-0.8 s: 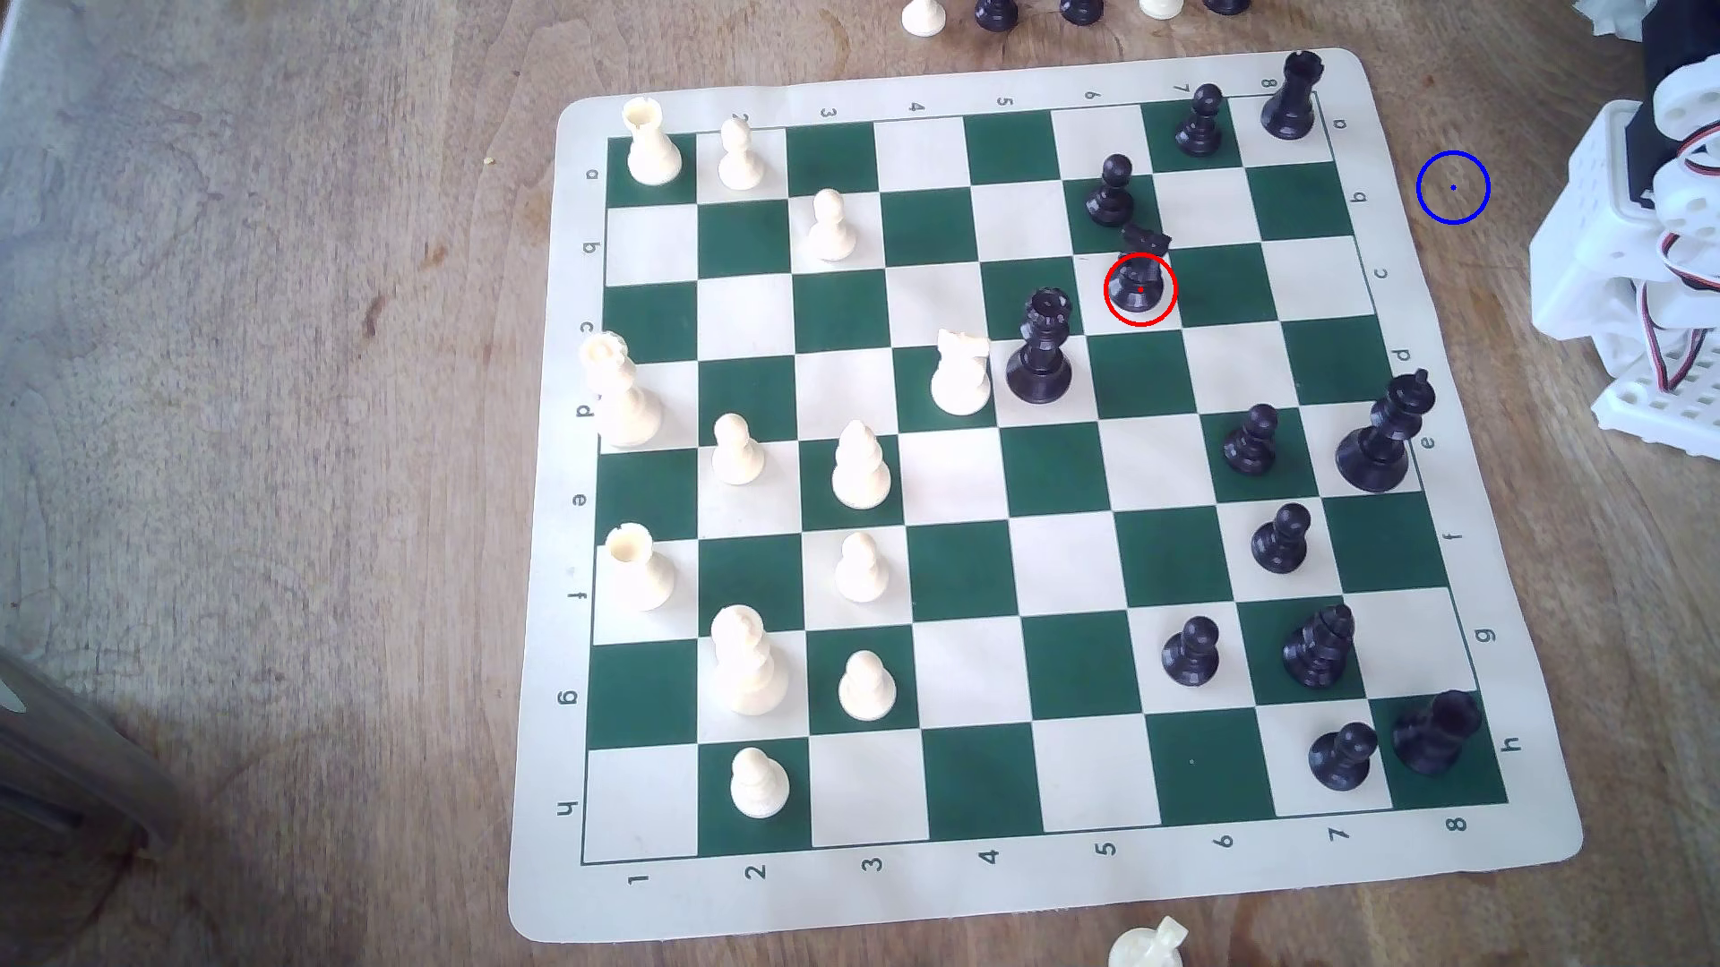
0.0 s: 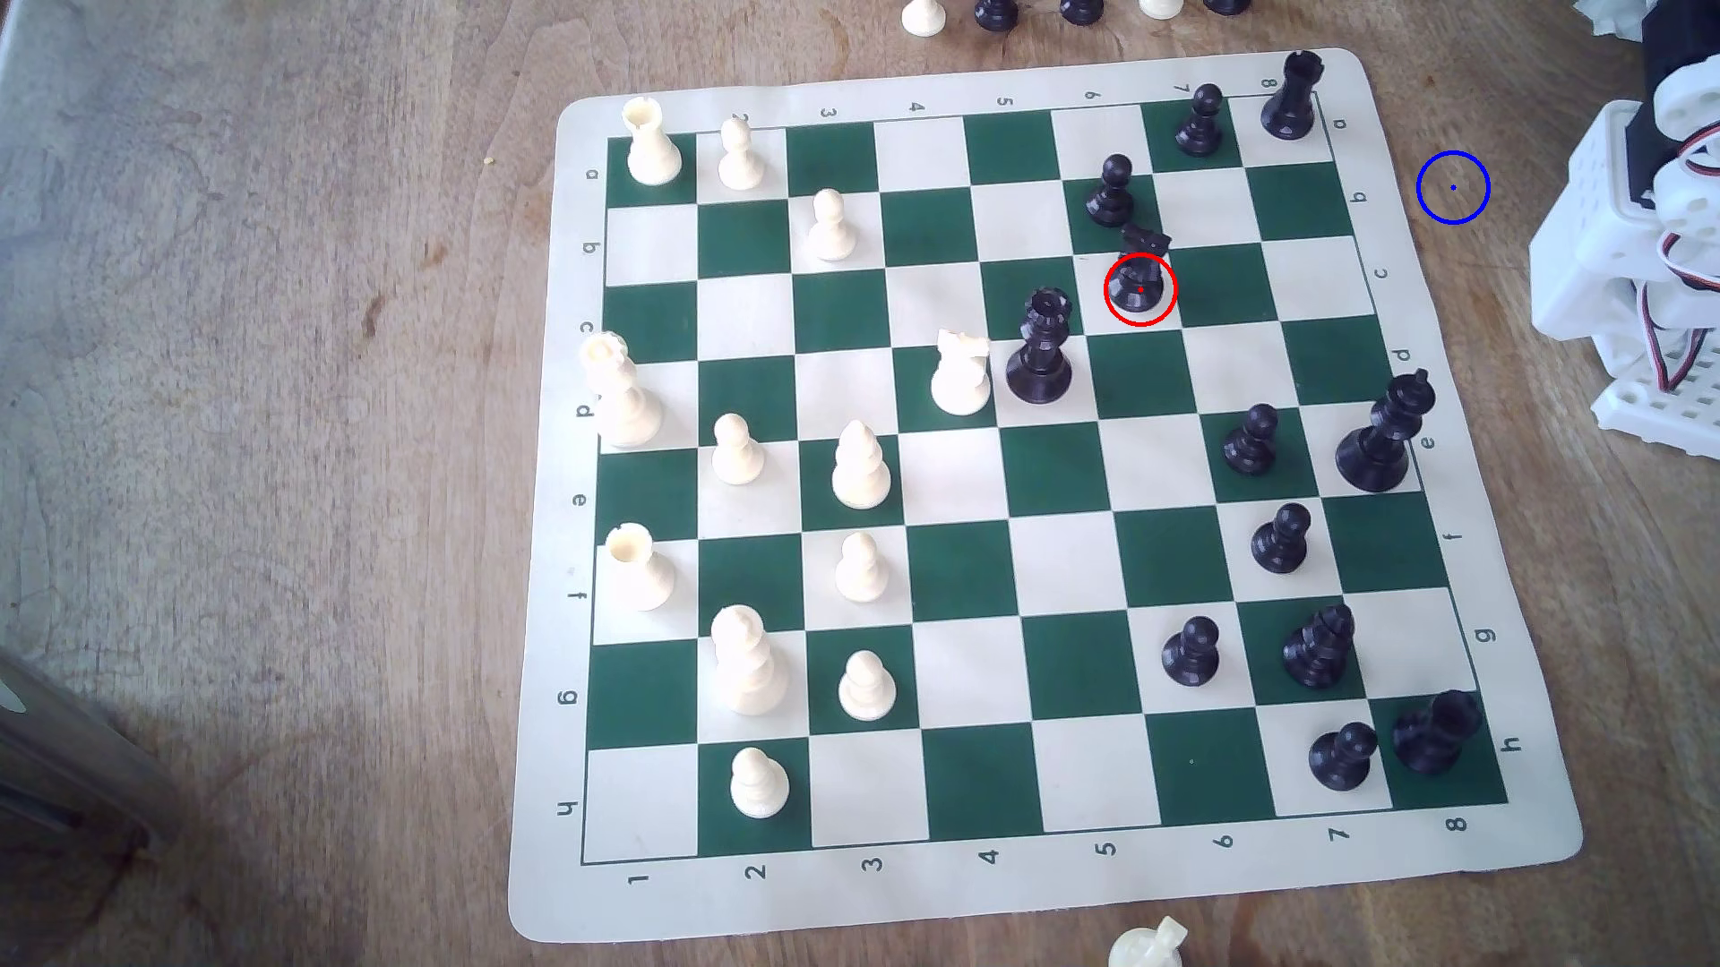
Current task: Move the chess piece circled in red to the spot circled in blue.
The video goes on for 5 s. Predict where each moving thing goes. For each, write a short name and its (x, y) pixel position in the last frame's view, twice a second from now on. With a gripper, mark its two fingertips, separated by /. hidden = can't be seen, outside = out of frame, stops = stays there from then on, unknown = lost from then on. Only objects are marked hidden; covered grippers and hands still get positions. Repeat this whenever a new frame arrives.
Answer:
black chess knight: (1139, 271) (1139, 271) (1139, 271) (1139, 271) (1139, 271) (1139, 271) (1139, 271) (1141, 271) (1153, 250) (1266, 0) (1419, 21)
gripper: outside outside (1144, 114)/(1143, 122) (1161, 153)/(1148, 179) (1224, 223)/(1215, 247) (1185, 265)/(1173, 292) (1139, 261)/(1126, 289) (1132, 251)/(1127, 263) (1147, 231)/(1144, 238) outside outside

